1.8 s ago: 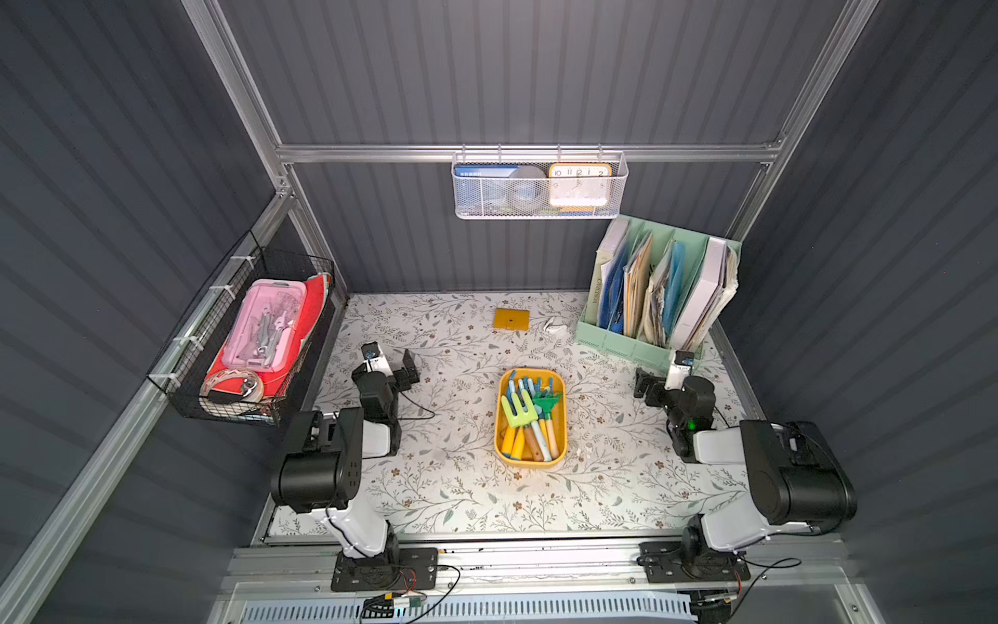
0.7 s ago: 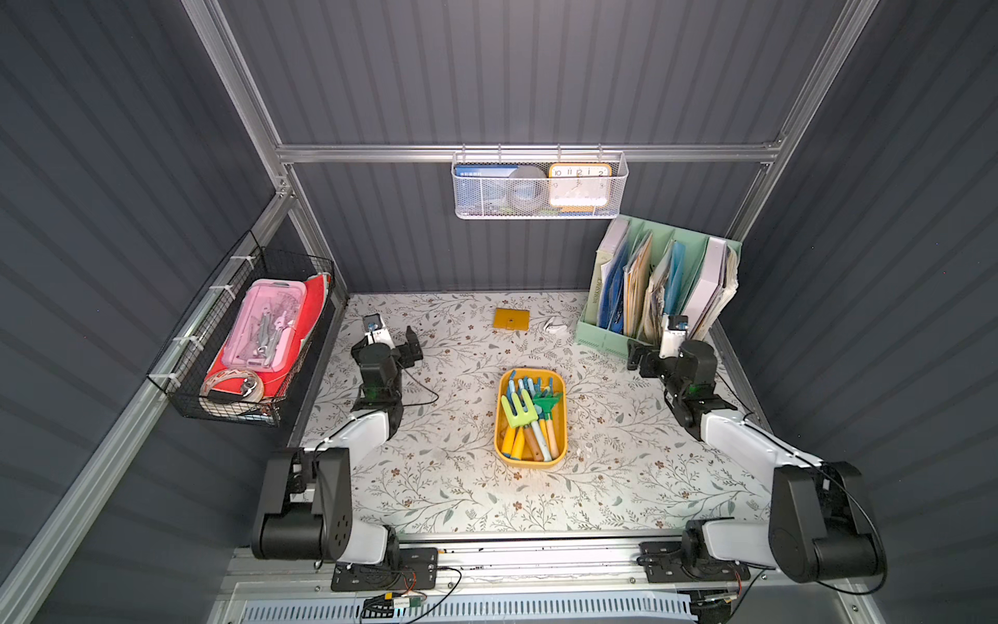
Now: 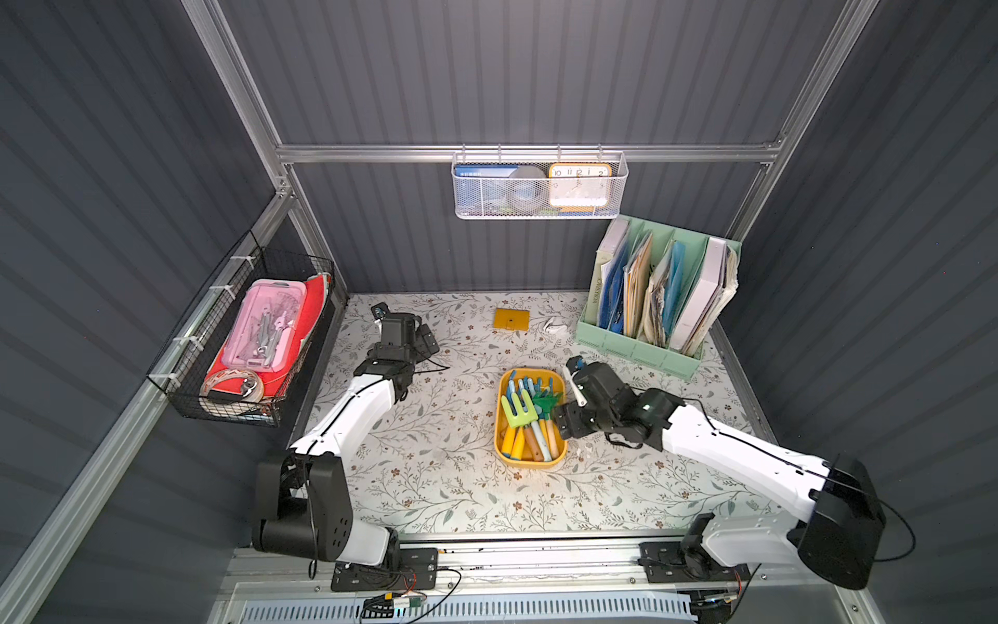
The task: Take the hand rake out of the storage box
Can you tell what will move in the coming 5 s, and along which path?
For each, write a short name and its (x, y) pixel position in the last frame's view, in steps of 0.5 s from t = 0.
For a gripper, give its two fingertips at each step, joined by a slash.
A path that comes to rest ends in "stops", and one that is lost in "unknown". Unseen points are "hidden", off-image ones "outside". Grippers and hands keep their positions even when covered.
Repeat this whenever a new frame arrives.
light green hand fork with wooden handle: (522, 423) (522, 423) (522, 423) (521, 416) (520, 409) (522, 400) (563, 378) (602, 394) (604, 422) (592, 423) (585, 421)
robot's left gripper: (390, 351)/(425, 335) (399, 372)/(434, 356) (399, 374)/(433, 357) (398, 374)/(433, 358) (398, 374)/(433, 357) (407, 375)/(442, 360) (411, 371)/(446, 356) stops
robot's right gripper: (553, 420)/(583, 408) (530, 445)/(553, 434) (523, 443)/(538, 436) (524, 444)/(536, 438) (527, 441)/(535, 437) (525, 421)/(534, 418) (556, 392)/(565, 391) (610, 409)/(619, 409) (604, 437)/(613, 436) (592, 437)/(600, 437) (584, 435)/(592, 435)

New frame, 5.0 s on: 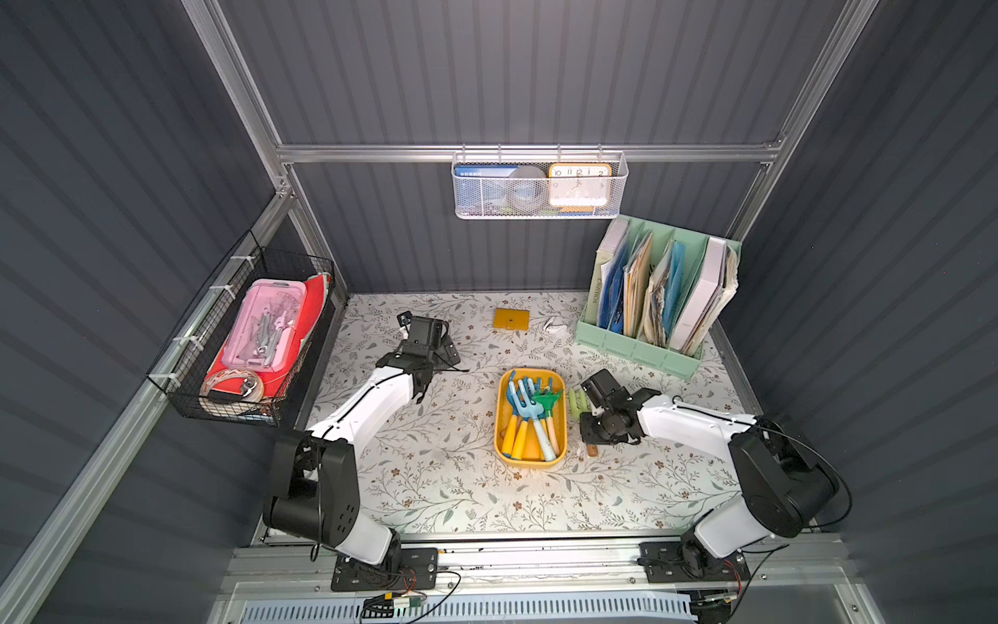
dark green hand rake with wooden handle: (549, 423) (549, 423) (549, 423) (549, 423) (549, 423) (549, 423) (549, 423) (545, 424) (548, 420) (558, 411) (599, 416)
robot's right gripper: (584, 435)/(592, 435) (584, 434)/(592, 434) (580, 425)/(595, 425) (550, 414)/(565, 410) (538, 430)/(552, 426) (545, 418)/(555, 417) (543, 416)/(552, 414) (539, 414)/(546, 413) (541, 409)/(548, 408) (548, 399)/(555, 397) (598, 400)/(605, 399)

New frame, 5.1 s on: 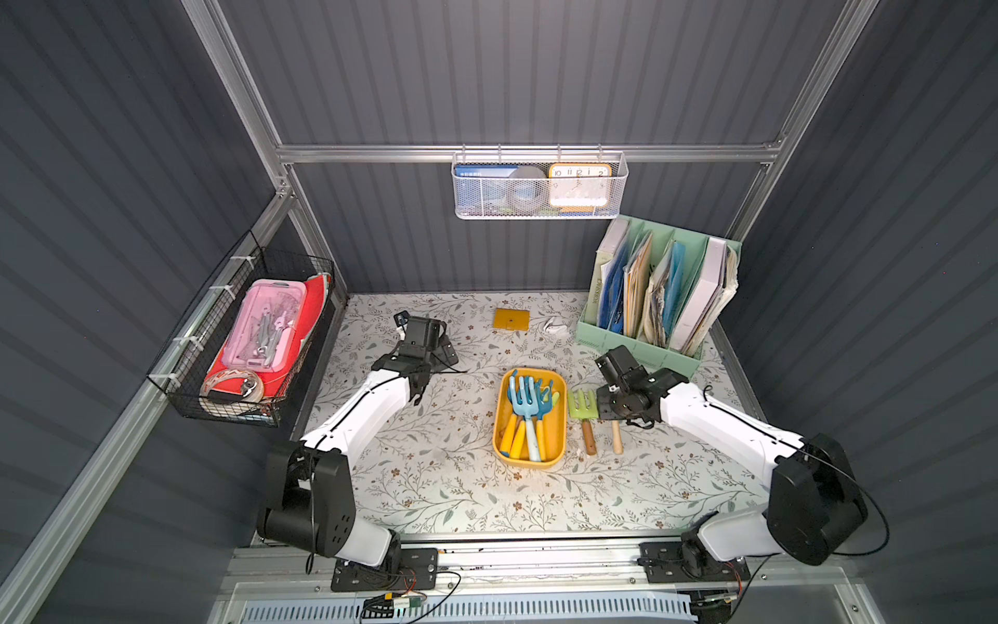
robot's left gripper: (410, 364)/(445, 349) (410, 361)/(445, 345) (411, 361)/(446, 346) (410, 359)/(446, 344) (410, 357)/(445, 341) (409, 356)/(444, 340) (408, 356)/(444, 341) (412, 357)/(448, 342) (429, 362)/(465, 351) stops
robot's right gripper: (607, 406)/(615, 406) (615, 418)/(622, 417) (609, 419)/(616, 418) (606, 419)/(613, 418) (608, 419)/(615, 418) (610, 419)/(618, 417) (610, 419)/(621, 416) (605, 413)/(620, 410) (562, 411)/(578, 407) (527, 423)/(542, 421) (520, 426)/(534, 424)

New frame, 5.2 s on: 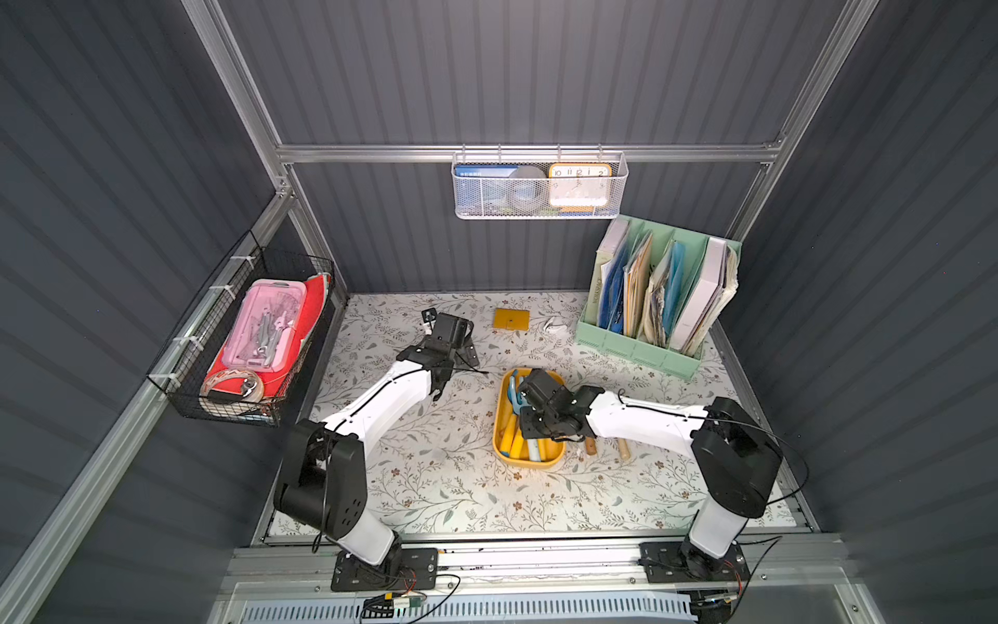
light blue hand fork with pale handle: (527, 418) (529, 415) (532, 410) (573, 396) (622, 401) (646, 407) (649, 412) (646, 416) stops
robot's left gripper: (429, 362)/(466, 350) (429, 361)/(465, 350) (429, 357)/(465, 346) (429, 357)/(465, 346) (429, 357)/(465, 346) (430, 356)/(466, 345) (431, 348)/(467, 338) (428, 346)/(465, 335) (428, 337)/(464, 326) (428, 337)/(464, 326) (437, 337)/(474, 329)
robot's right gripper: (520, 426)/(533, 425) (524, 431)/(532, 430) (529, 420)/(536, 419) (573, 399)/(581, 399) (624, 409)/(632, 408) (645, 416)/(653, 416) (648, 422)/(656, 421) (643, 425)/(651, 424) (640, 428)/(649, 427) (638, 427)/(651, 426) (638, 405)/(653, 405)

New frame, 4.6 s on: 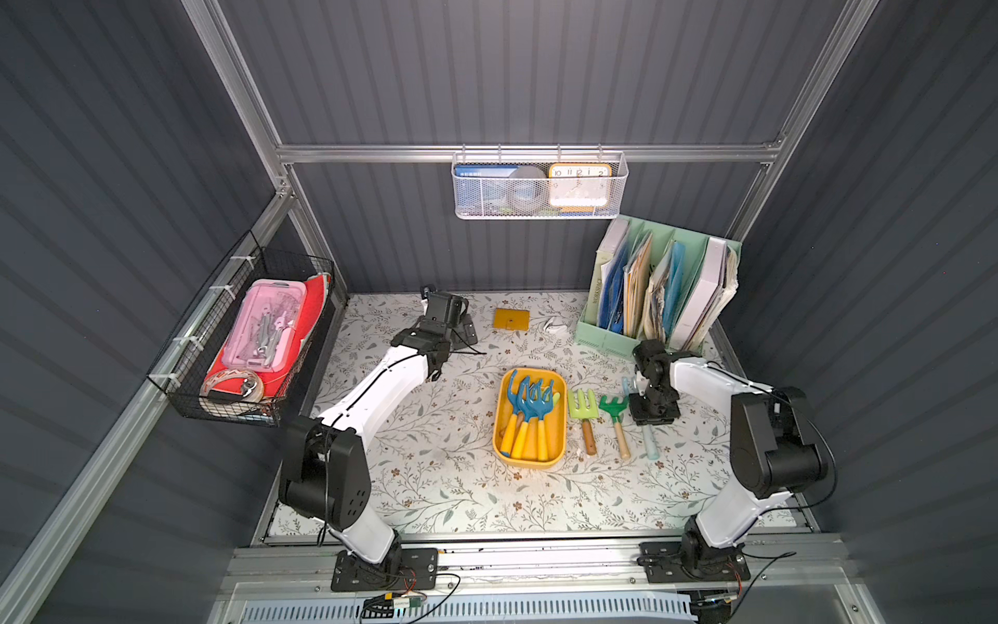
blue hand rake with yellow handle: (540, 421) (540, 421) (540, 421) (540, 421) (540, 421) (540, 421) (540, 421) (540, 421) (540, 416) (537, 390) (513, 391)
robot's left gripper: (428, 336)/(465, 327) (447, 339)/(485, 333) (494, 359)/(526, 357) (533, 383)/(557, 381) (545, 406)/(562, 404) (541, 418)/(556, 416) (535, 421)/(549, 419) (537, 431)/(549, 430) (539, 428)/(547, 427) (544, 406)/(552, 405) (495, 374)/(504, 373)
robot's right gripper: (638, 423)/(651, 422) (638, 395)/(654, 395) (618, 384)/(635, 383) (610, 385)/(627, 384) (613, 384)/(631, 383) (613, 383)/(631, 383) (613, 384)/(631, 383) (613, 383)/(631, 383) (613, 382)/(631, 382) (609, 382)/(632, 381) (600, 377)/(638, 376)

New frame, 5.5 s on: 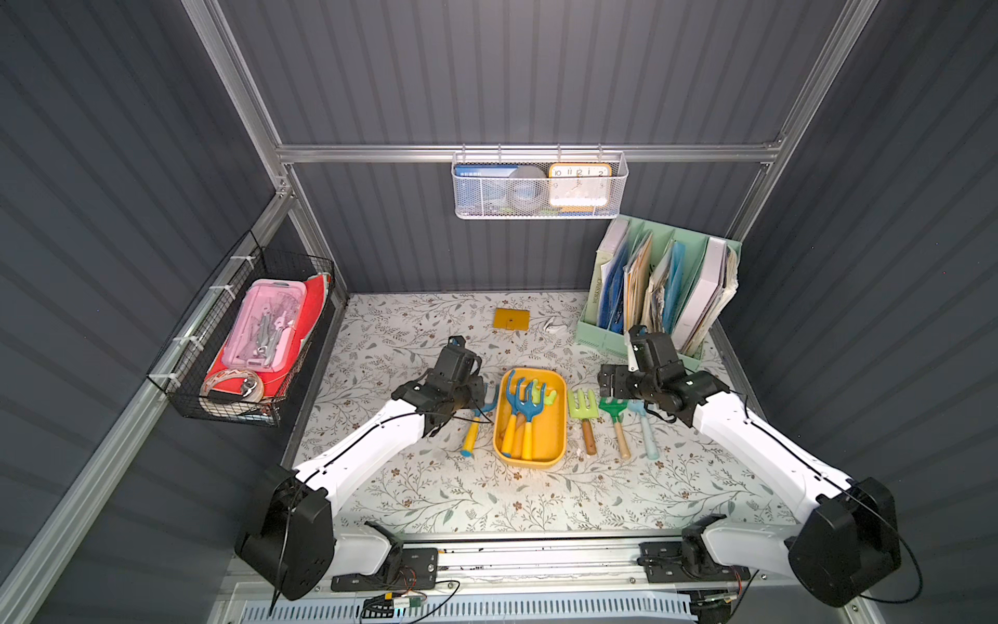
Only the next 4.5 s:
robot's left gripper: (468, 386)/(477, 386) (463, 407)/(476, 405) (470, 429)/(484, 427) (465, 437)/(476, 434) (468, 432)/(475, 431) (473, 425)/(479, 424) (469, 426)/(480, 425) (465, 403)/(483, 401) (524, 411)/(541, 410) (526, 427)/(540, 426)

